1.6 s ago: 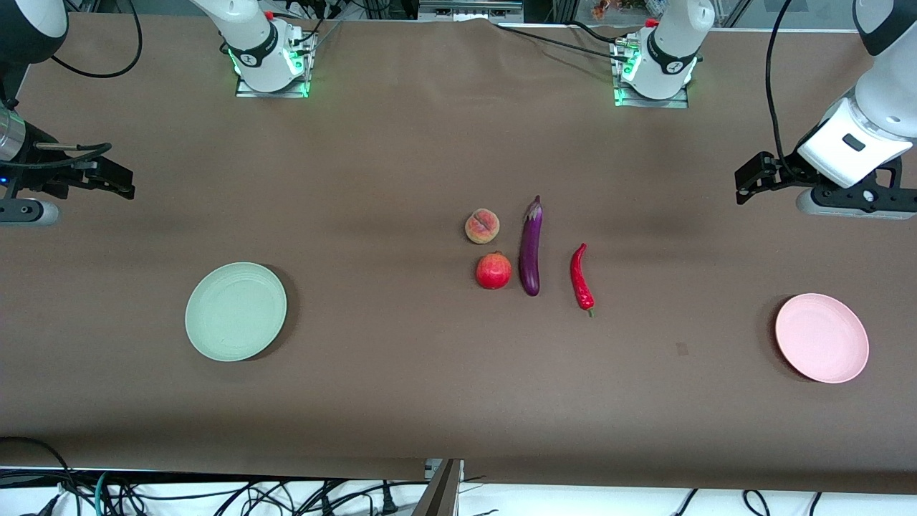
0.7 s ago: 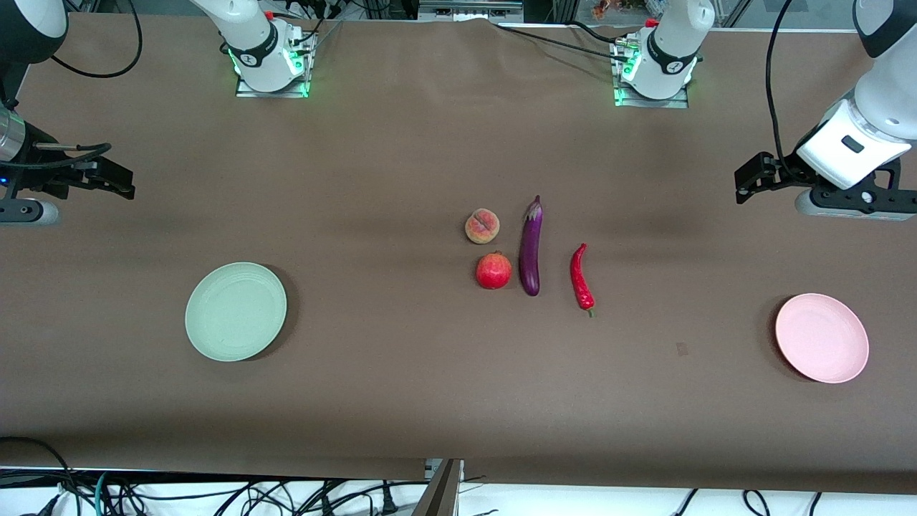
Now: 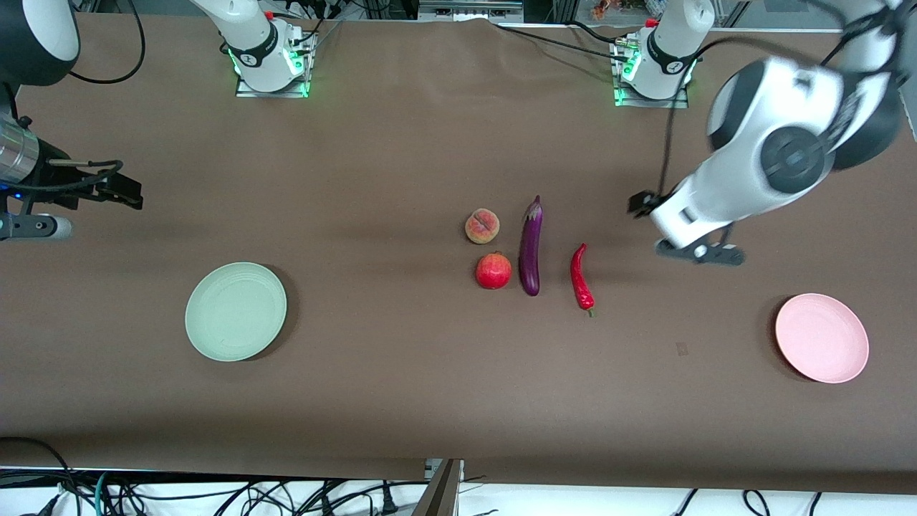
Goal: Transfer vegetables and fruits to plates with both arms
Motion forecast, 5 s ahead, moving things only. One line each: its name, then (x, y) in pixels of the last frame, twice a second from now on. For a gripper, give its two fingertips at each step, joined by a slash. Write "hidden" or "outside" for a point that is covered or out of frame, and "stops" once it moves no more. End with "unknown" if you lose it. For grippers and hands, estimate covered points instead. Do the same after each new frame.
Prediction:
red chili pepper: (580, 280) (580, 280) (580, 280) (615, 280) (681, 281) hidden hidden hidden hidden (812, 341) (812, 341)
robot's left gripper: (638, 213)/(686, 220) (588, 270)/(629, 268) (571, 294)/(604, 292) (573, 291)/(584, 291) (640, 290)/(651, 290) (760, 298)/(773, 302) (800, 331)/(812, 337) (797, 334)/(827, 349) (788, 332)/(832, 355) (746, 293)/(788, 316) (641, 266)/(679, 276)
robot's right gripper: (79, 204)/(138, 204) (98, 218)/(154, 218) (206, 255)/(252, 254) (351, 249)/(394, 254) (427, 228)/(467, 232) (456, 223)/(494, 226) (462, 223)/(499, 225) (462, 226)/(499, 226) (467, 226)/(498, 227) (425, 238)/(460, 237) (277, 302)/(315, 295)

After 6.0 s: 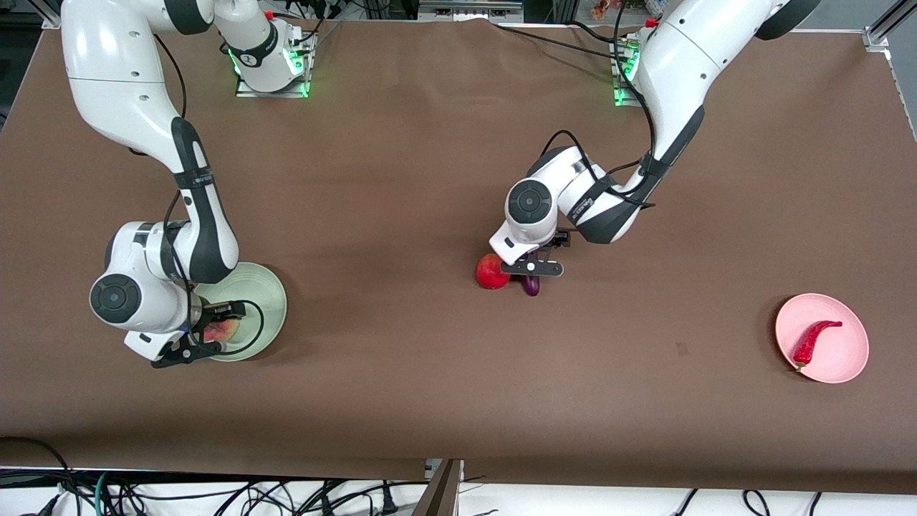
red pomegranate: (493, 271) (493, 271) (493, 271) (493, 271) (493, 271) (493, 271) (493, 271) (463, 282) (400, 304) (338, 327) (302, 319)
purple eggplant: (530, 248) (573, 255) (617, 262) (660, 269) (756, 302) (831, 335) (854, 343) (847, 340) (837, 331) (828, 322) (828, 322)
red chili pepper: (812, 341) (812, 341) (812, 341) (812, 341) (812, 341) (812, 341) (810, 341) (807, 337) (803, 328) (798, 320) (798, 320)
robot's left gripper: (517, 241)/(554, 242) (526, 239)/(547, 240) (542, 243)/(555, 243) (649, 257)/(664, 258) (756, 285)/(772, 289) (838, 323)/(854, 332) (854, 330)/(869, 340) (848, 327)/(878, 347) (849, 330)/(896, 359) (819, 289)/(865, 317) (778, 260)/(832, 278)
robot's right gripper: (197, 324)/(235, 316) (231, 319)/(274, 310) (348, 289)/(389, 291) (437, 275)/(476, 281) (460, 272)/(499, 274) (473, 267)/(511, 267) (473, 273)/(510, 272) (477, 277)/(510, 276) (464, 289)/(497, 289) (320, 330)/(356, 326) (247, 328)/(282, 320)

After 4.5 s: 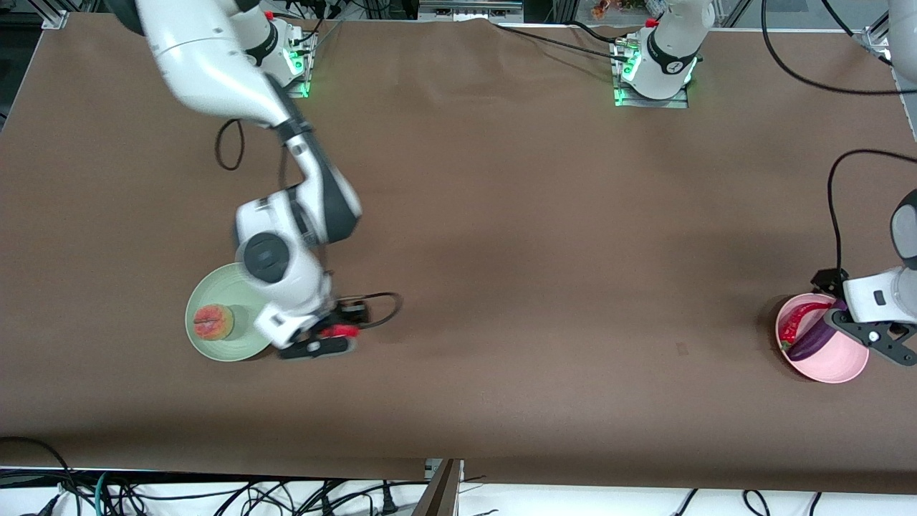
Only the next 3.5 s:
red pomegranate: (338, 327) (303, 319) (267, 311) (241, 308) stops
robot's left gripper: (819, 290)/(865, 318) (779, 261)/(833, 278) (773, 225)/(830, 232) (747, 196)/(803, 200) stops
robot's right gripper: (322, 330)/(359, 326) (247, 328)/(283, 320) (228, 321)/(263, 312) (200, 322)/(244, 312) (155, 274)/(206, 263) (81, 211)/(140, 202) (81, 175)/(139, 167) unknown

